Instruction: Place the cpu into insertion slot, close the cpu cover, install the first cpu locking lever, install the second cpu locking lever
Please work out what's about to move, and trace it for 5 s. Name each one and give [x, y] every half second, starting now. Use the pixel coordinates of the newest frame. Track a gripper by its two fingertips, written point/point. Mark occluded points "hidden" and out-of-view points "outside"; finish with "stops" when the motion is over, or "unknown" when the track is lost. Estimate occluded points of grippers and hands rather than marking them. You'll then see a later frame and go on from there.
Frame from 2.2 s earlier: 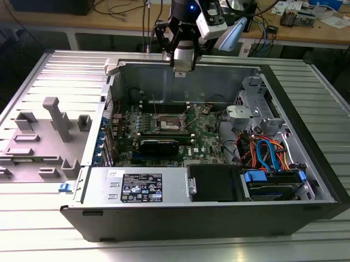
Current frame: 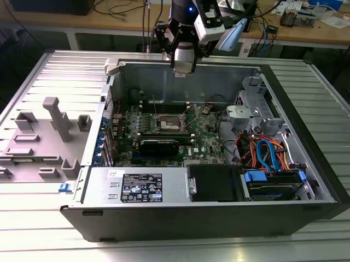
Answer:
cpu chip: [183, 68] [183, 69] [183, 70] [183, 71] [183, 71] [183, 71] [183, 72] [183, 73] stops
gripper: [192, 69]/[174, 67] [192, 71]/[174, 68] [192, 72]/[174, 69] [192, 73]/[174, 70] [192, 73]/[175, 70] [192, 73]/[175, 70] [192, 73]/[175, 70] [192, 74]/[175, 70] [192, 76]/[175, 71] [192, 78]/[176, 73] [191, 80]/[175, 74]

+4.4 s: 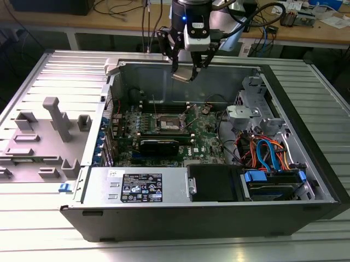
cpu chip: [183, 75] [183, 75] [182, 76] [182, 76] [182, 77] [182, 78] [182, 80] [181, 82] [181, 84] stops
gripper: [192, 78]/[176, 73] [191, 80]/[176, 74] [191, 80]/[175, 74] [191, 80]/[175, 74] [191, 80]/[175, 74] [191, 81]/[176, 75] [191, 84]/[176, 77] [191, 87]/[176, 79] [190, 89]/[176, 81] stops

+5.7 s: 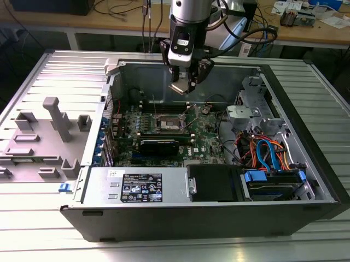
cpu chip: [180, 86] [180, 87] [180, 88] [179, 90] [179, 92] [178, 93] [178, 94] [178, 94] [178, 94] [177, 96] [176, 100]
gripper: [189, 91]/[176, 83] [189, 91]/[176, 83] [189, 94]/[176, 85] [187, 97]/[176, 87] [187, 98]/[177, 89] [186, 100]/[177, 90] [186, 100]/[177, 90] [186, 100]/[177, 90] [186, 100]/[177, 90] [185, 103]/[178, 92] [183, 106]/[177, 95]

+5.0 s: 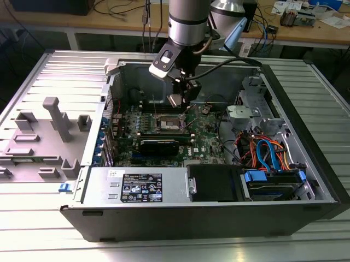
cpu chip: [176, 100] [176, 100] [176, 101] [176, 102] [176, 102] [176, 102] [176, 103] [173, 105] stops
gripper: [183, 106]/[177, 95] [183, 106]/[177, 95] [183, 107]/[177, 96] [183, 108]/[177, 97] [183, 108]/[177, 97] [183, 108]/[177, 97] [182, 110]/[178, 98] [177, 112]/[173, 100] stops

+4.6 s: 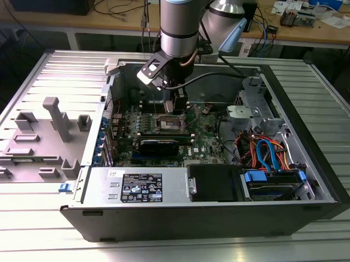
cpu chip: [172, 106] [172, 106] [172, 106] [172, 107] [172, 109] [172, 111] [172, 113] [171, 116] [171, 119] stops
gripper: [176, 114]/[174, 102] [176, 114]/[173, 102] [176, 114]/[174, 102] [176, 115]/[174, 103] [175, 116]/[174, 104] [174, 119]/[173, 107] [174, 121]/[173, 110] [172, 124]/[172, 113] [171, 126]/[170, 115] stops

